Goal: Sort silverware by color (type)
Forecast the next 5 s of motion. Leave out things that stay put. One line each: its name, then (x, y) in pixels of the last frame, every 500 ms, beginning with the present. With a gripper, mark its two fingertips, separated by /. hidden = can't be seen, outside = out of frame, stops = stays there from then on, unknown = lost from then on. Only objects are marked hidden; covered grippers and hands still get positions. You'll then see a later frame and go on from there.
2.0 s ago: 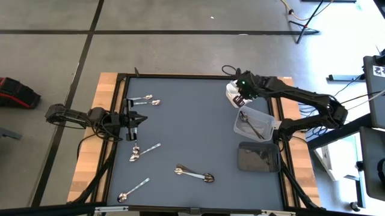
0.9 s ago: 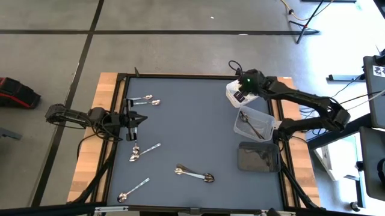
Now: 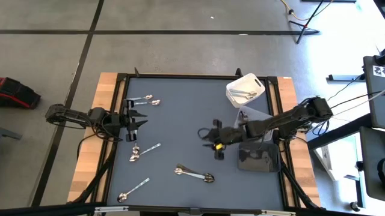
blue-handled spoon: (189, 174) (189, 174) (189, 174) (189, 174) (188, 173) (185, 175) (199, 153) (213, 131) (243, 100) (244, 91) (244, 91)
robot's right gripper: (203, 145)/(203, 139) (198, 169)/(197, 163) (197, 171)/(197, 165) (194, 178)/(193, 172) (194, 174)/(194, 172) (191, 174)/(191, 172) (199, 160)/(199, 158) (219, 132)/(219, 131) (242, 104)/(243, 103) (246, 97)/(247, 96) (244, 91)/(247, 88)

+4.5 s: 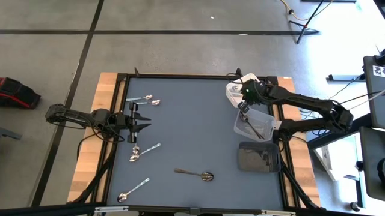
large dark metal spoon: (195, 174) (195, 174) (195, 174) (195, 174) (195, 174) (195, 174) (195, 174) (195, 174) (195, 172) (201, 162) (214, 146)
robot's left gripper: (151, 120)/(151, 124) (151, 120)/(151, 124) (152, 125)/(152, 129) (156, 134)/(155, 137) (156, 145)/(154, 148) (157, 162)/(155, 165) stops
robot's right gripper: (246, 97)/(247, 96) (244, 91)/(247, 88) (220, 105)/(223, 98) (200, 142)/(200, 134) (191, 158)/(191, 150) (183, 168)/(184, 159) (186, 176)/(186, 168) (192, 176)/(193, 169) (193, 171)/(193, 170) (197, 164)/(196, 164) (213, 144)/(213, 143)

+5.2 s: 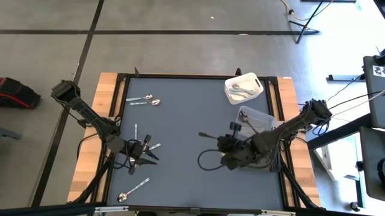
large dark metal spoon: (220, 139) (237, 129) (252, 121) (253, 122) stops
white-handled spoon: (144, 152) (144, 152) (144, 152) (144, 152) (144, 152) (144, 152) (144, 152) (144, 150) (144, 150) (151, 151) (157, 155)
robot's left gripper: (159, 161)/(157, 164) (159, 159)/(158, 162) (160, 157)/(159, 161) (160, 157)/(159, 161) (161, 156)/(159, 159) (162, 150)/(160, 156) (148, 143)/(148, 149) (148, 145)/(149, 151) (149, 148)/(149, 150) (156, 152)/(156, 153) (168, 152)/(168, 153)
robot's right gripper: (219, 138)/(219, 138) (242, 121)/(242, 121) (251, 118)/(251, 117) (251, 120)/(253, 119) (229, 129)/(232, 122) (205, 152)/(205, 143) (193, 162)/(193, 153) stops

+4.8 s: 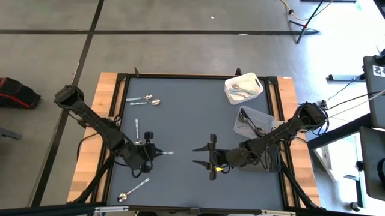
white-handled spoon: (156, 153) (159, 158) (161, 164) (164, 166) (168, 166) (177, 166) (197, 164) (217, 158) (242, 157) hidden hidden
robot's left gripper: (164, 153)/(163, 154) (170, 154)/(170, 155) (172, 167)/(172, 168) (172, 166)/(172, 167) (172, 165)/(172, 167) (166, 162)/(165, 169) (159, 158)/(158, 164) (160, 157)/(160, 163) stops
robot's right gripper: (193, 160)/(193, 151) (191, 161)/(191, 152) (177, 167)/(176, 158) (169, 174)/(168, 165) (168, 169)/(167, 167) (171, 165)/(171, 165) (185, 162)/(185, 161) (207, 158)/(207, 157) (232, 155)/(232, 155) (248, 142)/(249, 141) (252, 142)/(252, 142)

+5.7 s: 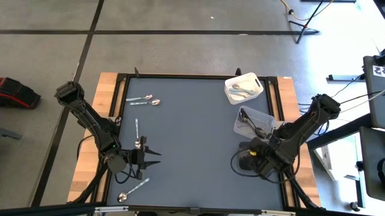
robot's left gripper: (161, 156)/(160, 162) (161, 155)/(161, 161) (162, 148)/(162, 153) (142, 133)/(144, 137) (138, 125)/(141, 129) (135, 125)/(138, 129) (135, 128)/(138, 131) (142, 135)/(145, 139) (141, 139)/(144, 142) (143, 139)/(145, 142) (145, 140)/(145, 140)
robot's right gripper: (254, 150)/(255, 149) (251, 151)/(256, 146) (215, 140)/(219, 133) (200, 139)/(204, 133) (199, 140)/(203, 133) (199, 140)/(203, 133) (199, 140)/(202, 133) stops

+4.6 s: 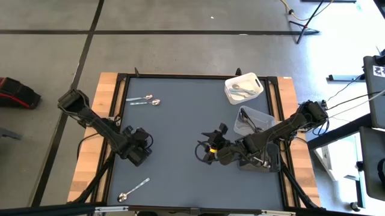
white-handled spoon: hidden hidden hidden hidden (140, 146) (142, 149) (143, 150) (145, 153) (150, 156) (153, 160) (155, 163)
robot's left gripper: (144, 139)/(146, 142) (145, 140)/(145, 140) (145, 140)/(147, 144) (137, 141)/(140, 145) (140, 143)/(142, 146) (145, 149)/(146, 150) (145, 146)/(146, 150) (151, 151)/(151, 152) (158, 154)/(158, 155) (160, 162)/(160, 163) (160, 162)/(160, 164)
robot's right gripper: (198, 140)/(202, 134) (197, 142)/(200, 136) (196, 144)/(200, 137) (196, 145)/(199, 138) (196, 144)/(199, 138) (196, 145)/(199, 138) (195, 146)/(198, 139) (188, 152)/(190, 144) (178, 165)/(178, 155) (164, 167)/(164, 154) (160, 163)/(160, 162)

